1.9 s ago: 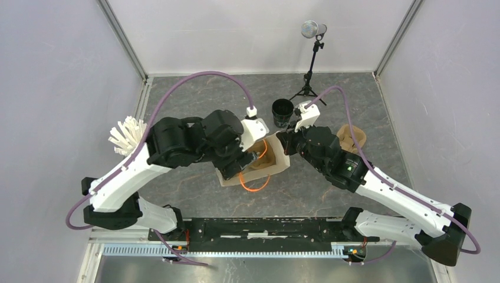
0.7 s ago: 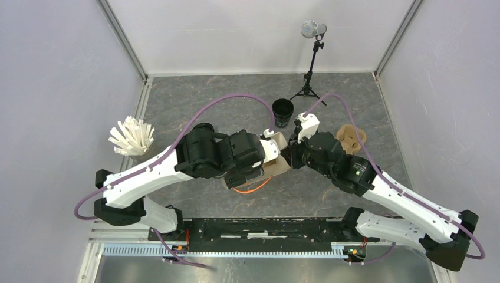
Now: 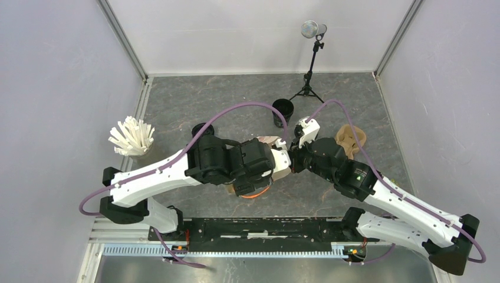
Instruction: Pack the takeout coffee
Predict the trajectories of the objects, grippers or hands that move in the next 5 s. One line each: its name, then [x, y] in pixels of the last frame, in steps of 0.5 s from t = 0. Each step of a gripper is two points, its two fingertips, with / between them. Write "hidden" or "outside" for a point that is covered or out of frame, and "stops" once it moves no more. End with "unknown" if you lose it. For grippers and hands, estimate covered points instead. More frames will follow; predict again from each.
paper bag with orange handles: [257, 165] [257, 165] [256, 166] [255, 166] [253, 167] [251, 167] [249, 167] stops
robot's left gripper: [239, 159]/[247, 182] [240, 157]/[247, 180] [237, 160]/[243, 182] [237, 161]/[243, 183] [233, 164]/[239, 185] [233, 164]/[239, 184] [232, 164]/[238, 184] [229, 164]/[235, 184] [230, 161]/[235, 180] stops

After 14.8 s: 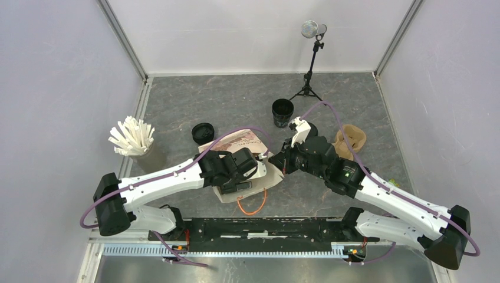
robot's left gripper: [222, 161]/[228, 182] [223, 159]/[229, 180] [225, 156]/[231, 177] [224, 156]/[230, 177] [224, 156]/[230, 176] [226, 162]/[229, 176] [228, 160]/[232, 176] [232, 164]/[233, 171] [231, 169]/[232, 171] [230, 169]/[230, 169] [232, 164]/[232, 164]

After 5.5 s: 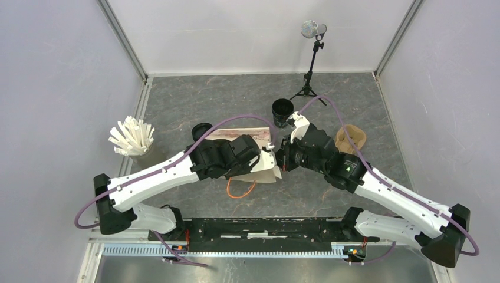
paper bag with orange handles: [242, 156] [248, 160] [253, 159] [250, 155] [251, 157] [252, 158] [253, 158] [254, 159] [259, 162] [261, 167] [262, 170]
robot's left gripper: [234, 162]/[235, 165] [242, 156]/[242, 156] [224, 128]/[234, 138] [205, 127]/[217, 131] [210, 141]/[224, 145] [205, 143]/[220, 150] [212, 143]/[222, 147] [222, 150]/[222, 150] [228, 154]/[228, 154] [233, 157]/[233, 157] [233, 165]/[233, 165]
robot's right gripper: [269, 158]/[269, 158] [273, 154]/[273, 154] [275, 155]/[275, 155] [279, 157]/[279, 157] [282, 158]/[282, 158] [285, 157]/[285, 157] [286, 157]/[286, 157] [286, 156]/[289, 155] [284, 133]/[287, 129] [238, 169]/[238, 169] [256, 176]/[256, 176]

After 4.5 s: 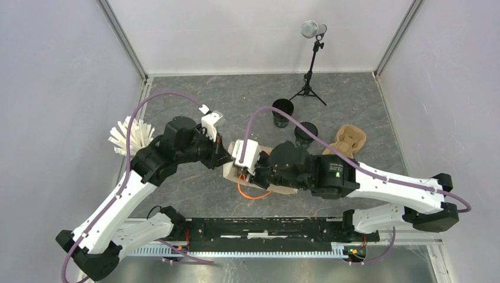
black lidded coffee cup: hidden hidden [256, 169] [255, 169] [253, 169] [250, 164] stops
robot's left gripper: [233, 158]/[233, 158] [233, 166]/[233, 166] [229, 170]/[232, 173] [224, 171]/[230, 176] [228, 174]/[228, 174] stops
robot's right gripper: [239, 169]/[239, 169] [257, 177]/[257, 177] [257, 181]/[257, 181] [254, 180]/[254, 180] [248, 180]/[248, 180] [251, 169]/[251, 169] [248, 169]/[248, 169] [245, 166]/[245, 166] stops

